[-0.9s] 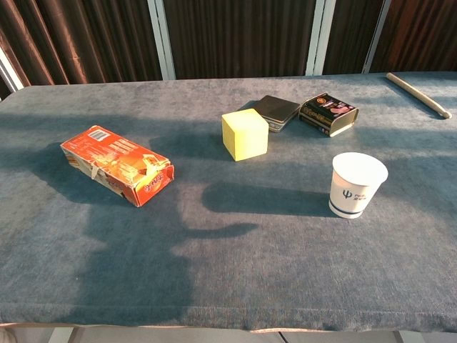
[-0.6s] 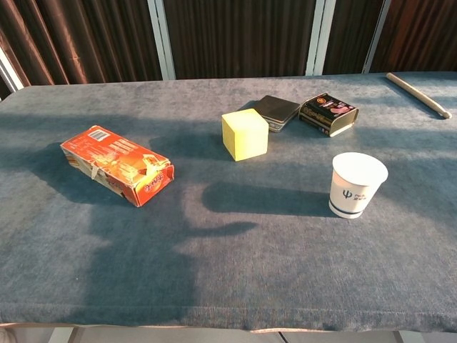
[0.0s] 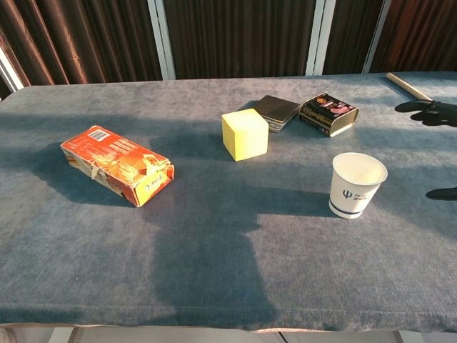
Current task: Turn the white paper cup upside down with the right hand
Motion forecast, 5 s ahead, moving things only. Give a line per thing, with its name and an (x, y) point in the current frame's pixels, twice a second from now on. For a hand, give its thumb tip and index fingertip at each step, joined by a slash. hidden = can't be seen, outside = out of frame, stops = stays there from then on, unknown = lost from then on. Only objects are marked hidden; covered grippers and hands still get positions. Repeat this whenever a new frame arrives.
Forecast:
white paper cup: (355, 186) (355, 186) (355, 186) (363, 173) (380, 172) (383, 185) (385, 189) (386, 189) (389, 172) (400, 156) (393, 161)
right robot hand: (427, 194)/(396, 109) (378, 198)/(354, 122) (366, 204)/(344, 152) (369, 191)/(359, 142) (392, 193)/(372, 147) (397, 205)/(366, 155) (409, 204)/(373, 152) (408, 204)/(389, 166) (412, 182)/(397, 151) (422, 154)/(401, 128) (414, 158)/(388, 134)

